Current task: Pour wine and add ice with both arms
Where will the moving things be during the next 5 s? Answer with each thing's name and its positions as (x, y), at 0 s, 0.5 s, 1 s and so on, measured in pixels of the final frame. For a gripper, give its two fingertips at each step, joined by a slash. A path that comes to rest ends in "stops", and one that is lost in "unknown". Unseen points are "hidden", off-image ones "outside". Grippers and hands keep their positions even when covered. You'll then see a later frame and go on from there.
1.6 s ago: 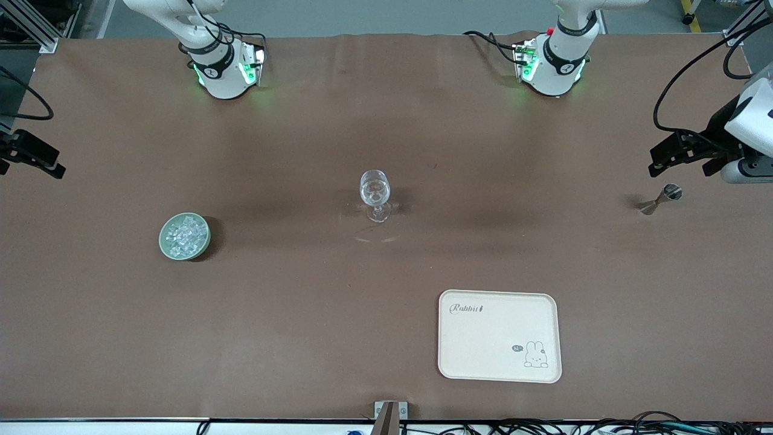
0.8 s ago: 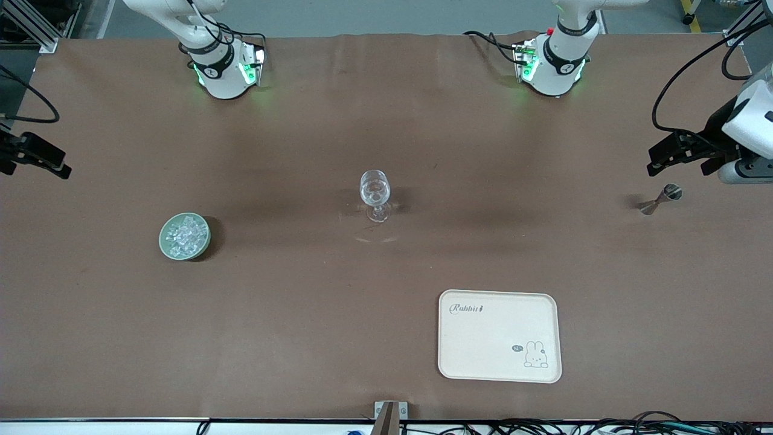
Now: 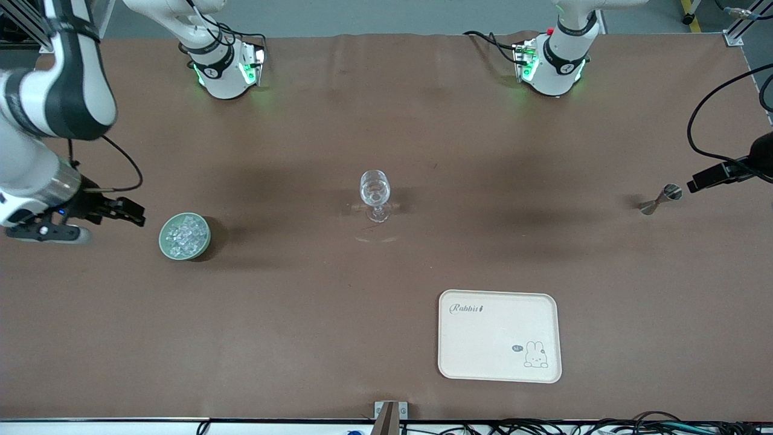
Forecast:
clear ice cube: (191, 233) (191, 233) (191, 233) (191, 233) (191, 233) (187, 234) (183, 234) (173, 234) (142, 233) (110, 231) (73, 213)
robot's left gripper: (691, 189)/(733, 178) (725, 192)/(750, 172) (721, 211)/(728, 183) (706, 213)/(703, 184) (688, 207)/(683, 179) (674, 209)/(669, 181) (665, 212)/(659, 185) (661, 215)/(654, 187) (660, 213)/(653, 189) stops
robot's right gripper: (101, 220)/(141, 222) (145, 236)/(179, 237) (163, 236)/(194, 237) (168, 235)/(194, 236) (173, 235)/(193, 236) (178, 235)/(186, 236) (174, 236)/(182, 237) (166, 240)/(175, 240) (146, 246)/(155, 247) (100, 246)/(112, 247) (58, 220)/(71, 222)

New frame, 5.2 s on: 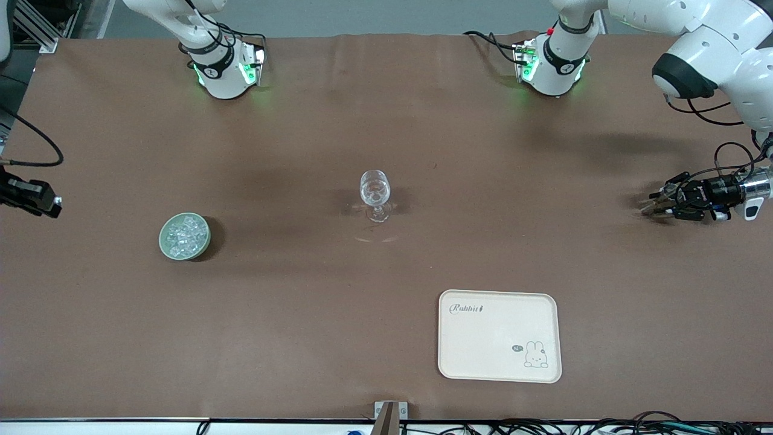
metal jigger: (662, 199) (667, 199) (672, 199) (670, 201) (658, 206) (635, 212) (581, 217) (521, 217) (477, 210) (441, 202) (418, 198)
clear ice cube: (58, 202) (59, 189) (61, 177) (63, 172) stops
robot's left gripper: (655, 211)/(650, 196) (658, 208)/(655, 202) (666, 206)/(663, 199) (663, 210)/(660, 203) (651, 211)/(649, 203) (631, 220)/(629, 212) (579, 227)/(579, 218) (513, 225)/(513, 217) (473, 220)/(474, 211) (434, 214)/(436, 206) (414, 208)/(416, 201)
robot's right gripper: (44, 212)/(57, 213) (43, 203)/(56, 204) (47, 185)/(60, 186) stops

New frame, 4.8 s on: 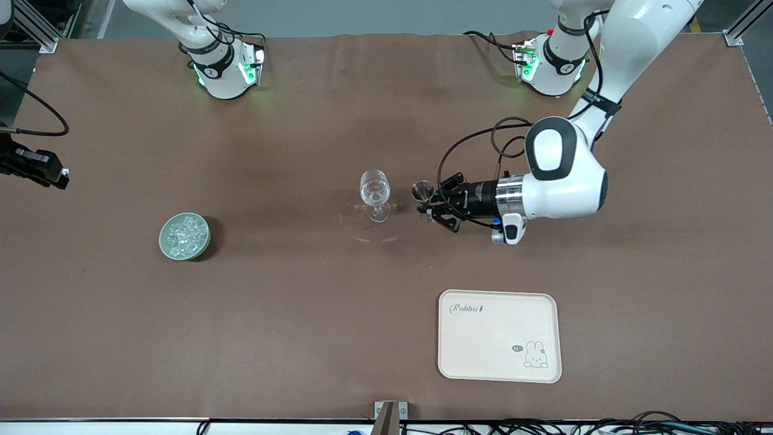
metal jigger: (424, 198) (411, 199) (398, 200) (387, 201) (385, 198) (383, 194) (386, 193) stops
robot's left gripper: (419, 210)/(420, 202) (407, 206)/(409, 198) (400, 211)/(402, 204) (387, 212)/(389, 204) (389, 210)/(392, 203) (387, 204)/(390, 198) stops

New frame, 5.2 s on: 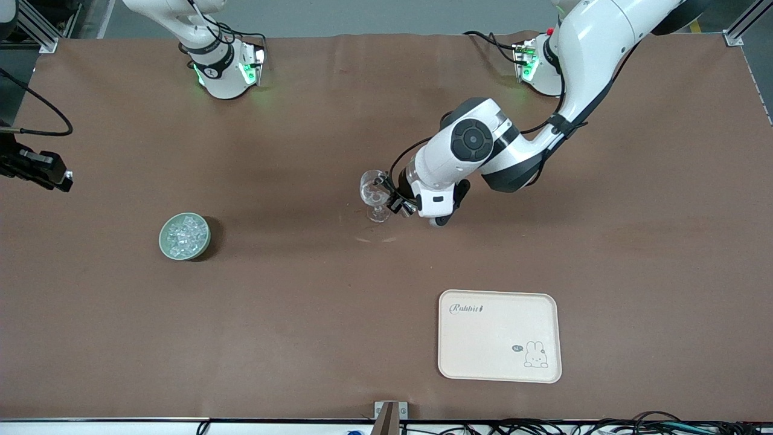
metal jigger: (390, 188) (391, 188) (391, 188) (391, 187) (388, 188) (416, 213) (452, 244) (492, 284) (508, 311) (505, 317) (502, 324)
clear ice cube: (69, 174) (69, 174) (70, 175) (70, 175) (75, 175) (156, 177) (255, 182) (346, 187) (379, 185) (383, 185) (386, 185)
robot's left gripper: (391, 201)/(396, 195) (388, 198)/(393, 192) (392, 201)/(396, 195) (392, 201)/(397, 195) (386, 198)/(390, 191) (409, 217)/(412, 210) (459, 261)/(460, 252) (485, 296)/(484, 287) (506, 322)/(503, 313) (500, 334)/(496, 326) (497, 335)/(493, 327)
robot's right gripper: (55, 185)/(68, 187) (55, 186)/(68, 187) (56, 186)/(69, 187) (56, 186)/(69, 188) (58, 186)/(71, 188) (117, 185)/(130, 187) (247, 192)/(259, 193) (334, 201)/(344, 202) (354, 195)/(365, 196) (363, 191)/(372, 192) (363, 190)/(373, 191)

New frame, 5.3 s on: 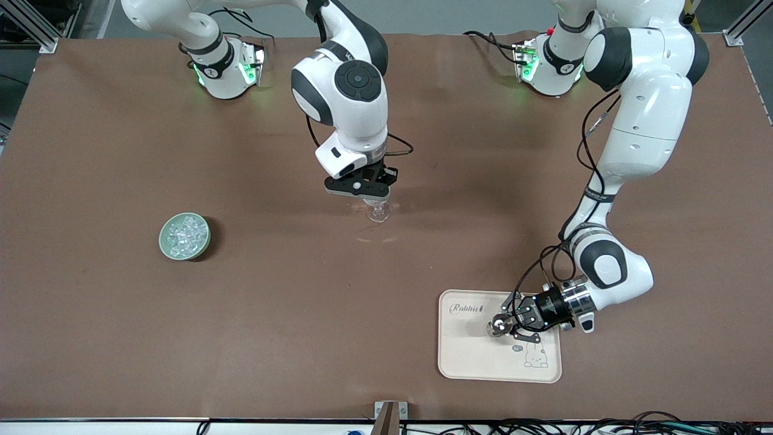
robot's left gripper: (494, 334)/(491, 326) (498, 341)/(490, 323) (520, 354)/(503, 319) (565, 335)/(554, 298) (608, 292)/(616, 262) (629, 230)/(662, 214) (626, 160)/(669, 153) (600, 134)/(645, 130) (611, 156)/(657, 156) (612, 175)/(658, 176) (616, 180)/(663, 180)
robot's right gripper: (363, 189)/(373, 191) (357, 186)/(381, 189) (341, 192)/(379, 198) (233, 207)/(277, 217) (129, 196)/(176, 207) (22, 177)/(75, 186) outside/(52, 177) stops

